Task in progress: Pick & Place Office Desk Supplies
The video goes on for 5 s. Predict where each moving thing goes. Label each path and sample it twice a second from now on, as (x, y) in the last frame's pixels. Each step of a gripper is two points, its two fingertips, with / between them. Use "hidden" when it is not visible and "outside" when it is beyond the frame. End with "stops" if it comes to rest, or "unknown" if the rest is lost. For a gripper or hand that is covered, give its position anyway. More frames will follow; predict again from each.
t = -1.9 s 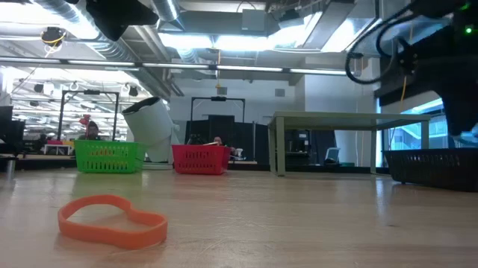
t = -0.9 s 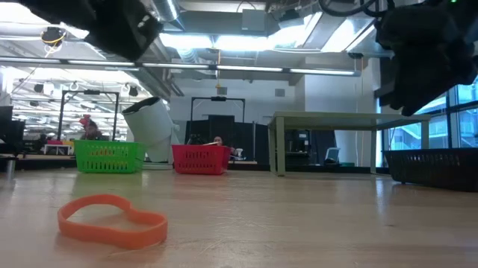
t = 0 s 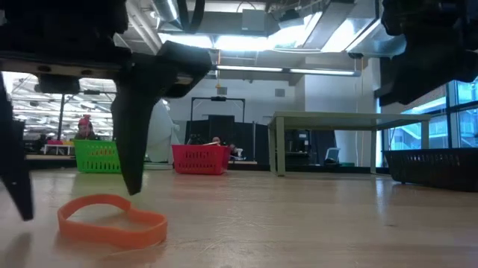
orange rubber band: (112, 222) (112, 222) (75, 224) (182, 136) (223, 77) (245, 32) (259, 19) (255, 22) (252, 24) (253, 16) (255, 18)
robot's left gripper: (130, 194)/(31, 218) (129, 226)/(18, 255) (86, 244)/(80, 246) (174, 124)/(174, 124) (238, 50)/(238, 50) (254, 4)/(254, 4) (259, 7)/(259, 7) (259, 5)/(259, 5) (259, 1)/(259, 1) outside outside
robot's right gripper: (394, 93)/(401, 103) (374, 65)/(378, 81) (372, 51)/(375, 70) (365, 3)/(363, 32) outside/(341, 11) outside/(304, 2) outside/(271, 6) outside/(265, 2) outside/(265, 8) (256, 11)/(260, 17) (258, 14)/(258, 14)

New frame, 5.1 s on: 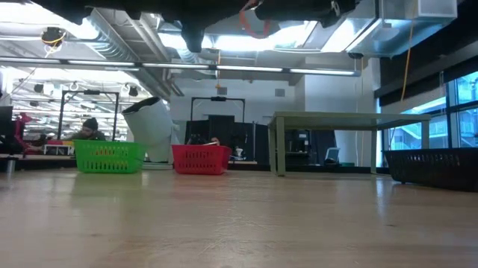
orange rubber band: (255, 19) (285, 13) (339, 79) (391, 115) (411, 125) (429, 134) (438, 134) (443, 136) (442, 143) (441, 149) hidden
robot's left gripper: outside outside outside (189, 8)/outside (187, 13)/(191, 5) (186, 9)/outside (184, 6)/outside (184, 5)/outside (184, 5)/outside (183, 0)/outside outside
robot's right gripper: (258, 14)/(258, 14) (277, 30)/(277, 30) (345, 81)/(345, 81) (387, 118)/(387, 118) (420, 136)/(420, 136) (445, 133)/(445, 133) (459, 134)/(462, 133) (452, 135)/(466, 133) (462, 142)/outside (460, 153)/outside (442, 151)/(461, 145)

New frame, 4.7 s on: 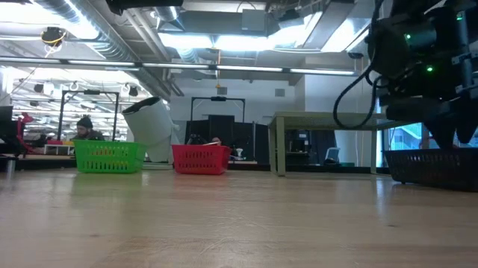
orange rubber band: hidden hidden hidden hidden hidden hidden hidden hidden (21, 83) (201, 26) (280, 2)
robot's left gripper: outside outside outside outside (116, 14)/outside outside outside outside outside outside outside
robot's right gripper: (446, 150)/(464, 143) (430, 153)/(449, 149) (434, 152)/(452, 147) (426, 125)/(443, 121) (366, 67)/(377, 75) (340, 34)/(347, 52) (333, 46)/(341, 63) (334, 25)/(339, 47) (329, 4)/(328, 28) outside outside

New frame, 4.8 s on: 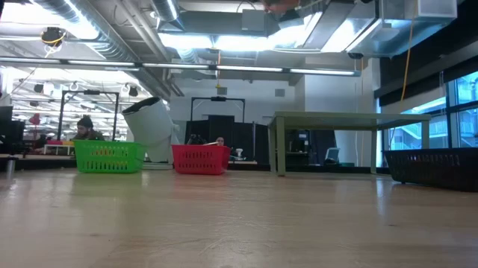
orange rubber band: (281, 2) (279, 2) (278, 2) (287, 9) (339, 40) (391, 72) (419, 82) (447, 122) (449, 141) (446, 152) (445, 159)
robot's left gripper: outside outside outside outside (226, 0)/outside (117, 82)/(101, 90) (145, 64)/(145, 64) (170, 70)/(178, 72) (181, 82)/(186, 85) (188, 91)/(192, 96) (191, 86)/(190, 87)
robot's right gripper: outside outside outside outside outside (381, 73)/(381, 73) (430, 80)/(430, 80) (443, 116)/(443, 116) (443, 142)/(444, 142) (443, 146)/(454, 144) (428, 139)/(443, 137)

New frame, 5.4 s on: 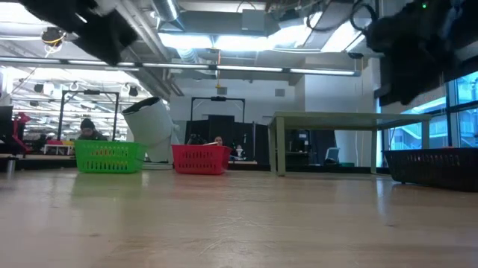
small blue clip: hidden hidden hidden hidden hidden hidden hidden (110, 53) (132, 70) (118, 120) (108, 137)
robot's left gripper: (121, 64)/(83, 33) (20, 136)/outside outside outside outside outside outside (120, 47)/(120, 47) (130, 62)/(130, 62) (109, 121)/(109, 121) (108, 136)/(108, 136)
robot's right gripper: (394, 101)/(403, 105) (366, 75)/(374, 85) (367, 62)/(373, 75) (370, 66)/(374, 81) (362, 55)/(366, 73) (361, 53)/(364, 70) (361, 52)/(364, 70) (359, 50)/(362, 68) (350, 35)/(351, 55) (348, 35)/(349, 55) (342, 29)/(344, 50)

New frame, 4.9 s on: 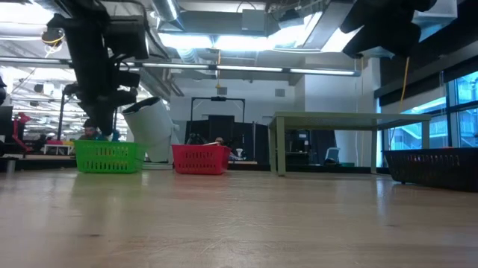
black rectangular block: hidden hidden hidden hidden hidden hidden hidden (96, 124) (224, 57) (249, 20) (255, 6)
robot's left gripper: (109, 134)/(109, 134) (105, 137)/(110, 139) (117, 122)/(120, 120) (94, 100)/(77, 96) (24, 148)/outside (5, 183)/outside outside (105, 141)/(104, 141) (235, 59)/(234, 59) (252, 38)/(252, 38) (270, 12)/(270, 12)
robot's right gripper: (343, 32)/(345, 52) (340, 27)/(342, 48) (341, 26)/(342, 48) (343, 26)/(344, 48) (340, 37)/(341, 59) (341, 38)/(342, 60) (335, 33)/(336, 56) (309, 9)/(305, 35) (272, 20)/(277, 40) outside/(269, 14) outside/(265, 12)

